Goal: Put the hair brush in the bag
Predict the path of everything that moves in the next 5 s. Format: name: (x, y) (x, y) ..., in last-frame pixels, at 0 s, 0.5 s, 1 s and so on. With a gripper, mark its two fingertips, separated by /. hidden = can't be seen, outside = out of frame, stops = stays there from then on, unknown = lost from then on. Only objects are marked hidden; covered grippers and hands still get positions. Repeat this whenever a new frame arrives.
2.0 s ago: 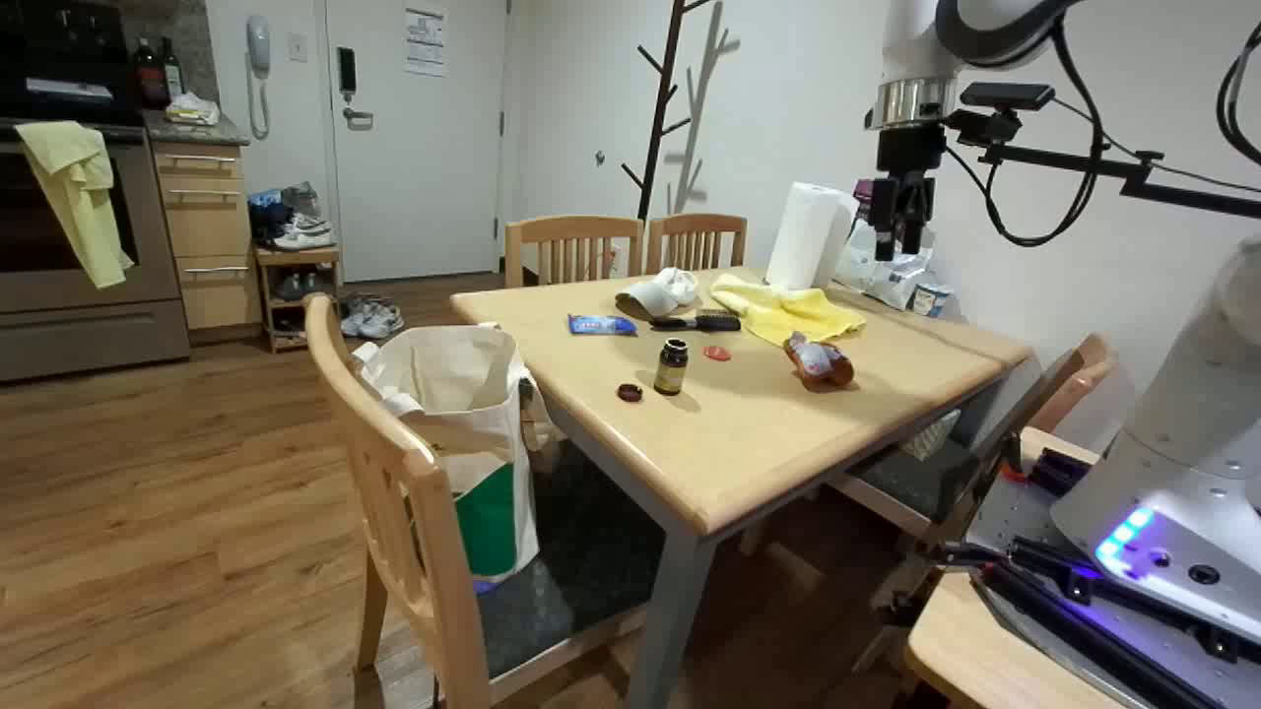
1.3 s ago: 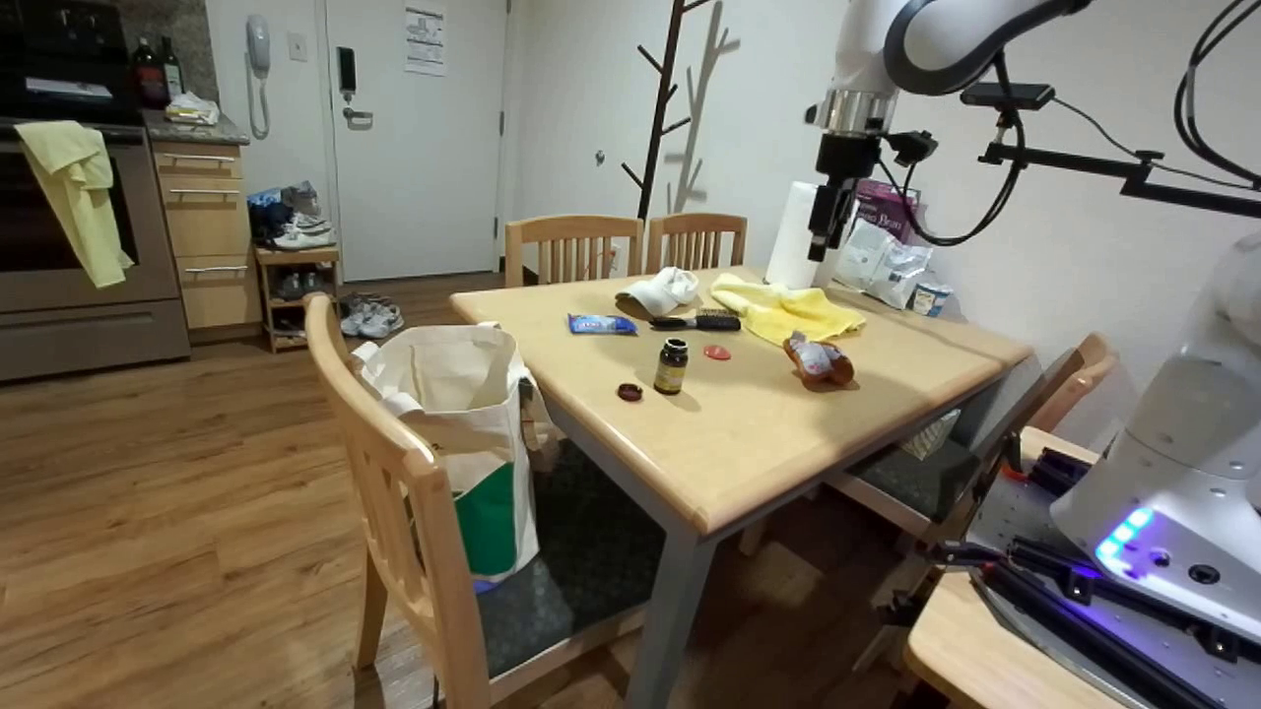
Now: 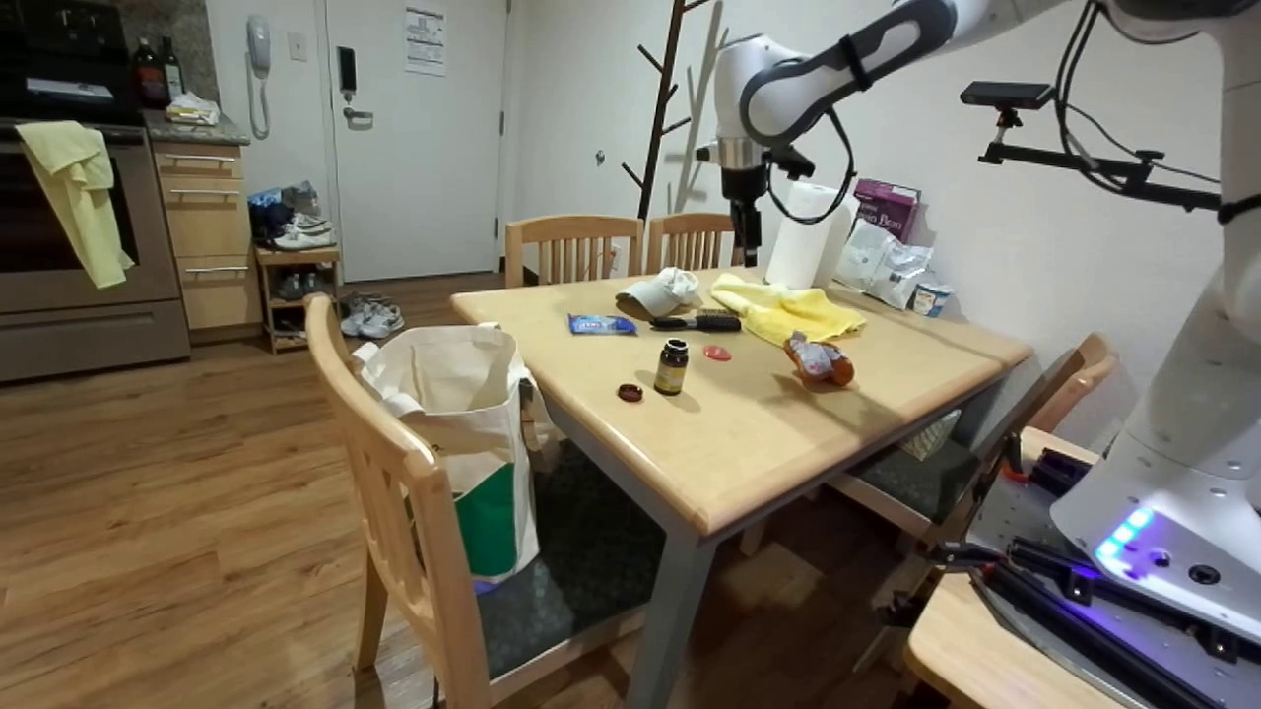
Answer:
black hair brush: (697, 323) (697, 323) (697, 323) (697, 323) (697, 323) (697, 323) (698, 324) (701, 326) (688, 320) (660, 268) (643, 276)
gripper: (741, 247)/(749, 266) (711, 298)/(727, 312) (690, 308)/(705, 327) (682, 290)/(694, 310) (686, 297)/(700, 314) (688, 318)/(704, 331) (690, 327)/(699, 334) (691, 329)/(696, 333) (678, 327)/(684, 330) (647, 270)/(655, 273) (634, 279)/(643, 283)

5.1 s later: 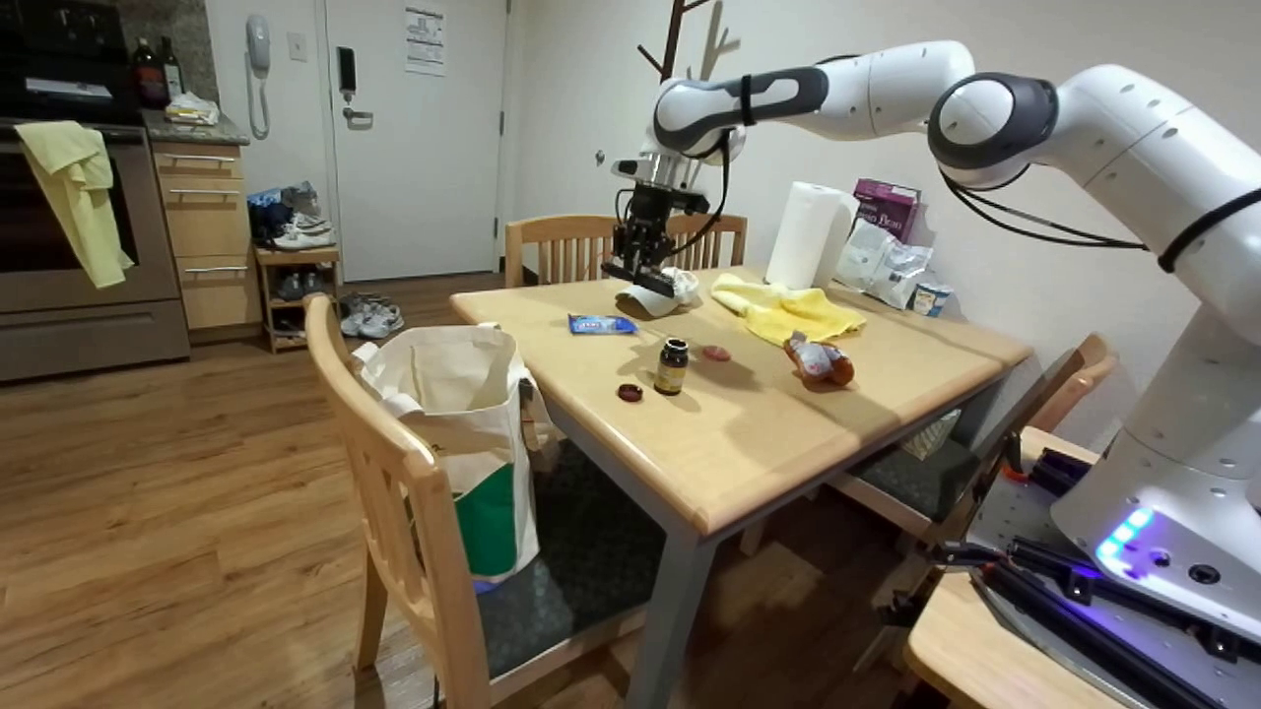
black hair brush: (640, 278) (602, 278) (577, 277) (545, 284) (507, 298) (505, 317) (527, 332) stops
gripper: (627, 282)/(637, 285) (571, 270)/(584, 274) (570, 266)/(584, 270) (503, 289)/(522, 294) (488, 304)/(507, 310) (487, 305)/(508, 313) (527, 338)/(547, 342) (517, 330)/(538, 334) (483, 319)/(502, 326) (490, 328)/(510, 333) (510, 333)/(532, 336)

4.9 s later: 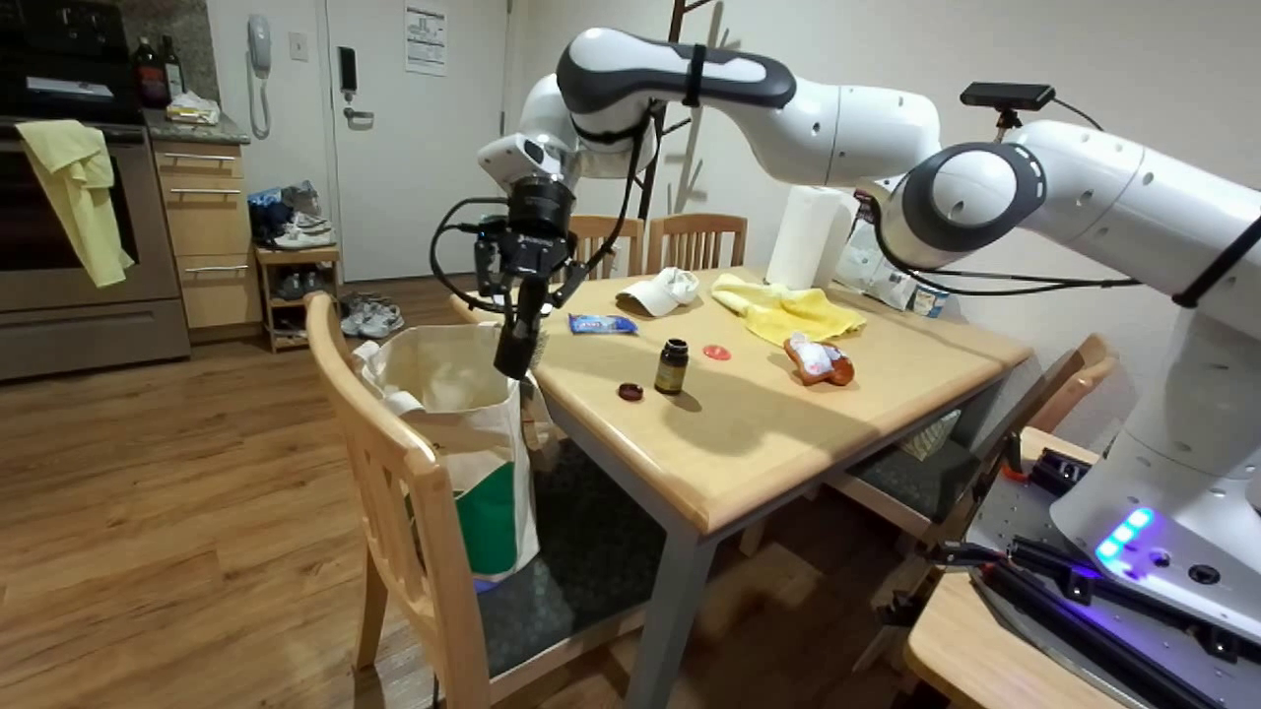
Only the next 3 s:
gripper: (509, 332)/(531, 336) (515, 332)/(537, 335) (505, 333)/(526, 337) (496, 332)/(515, 337) (473, 318)/(519, 332) (458, 303)/(525, 325) (475, 307)/(539, 322)

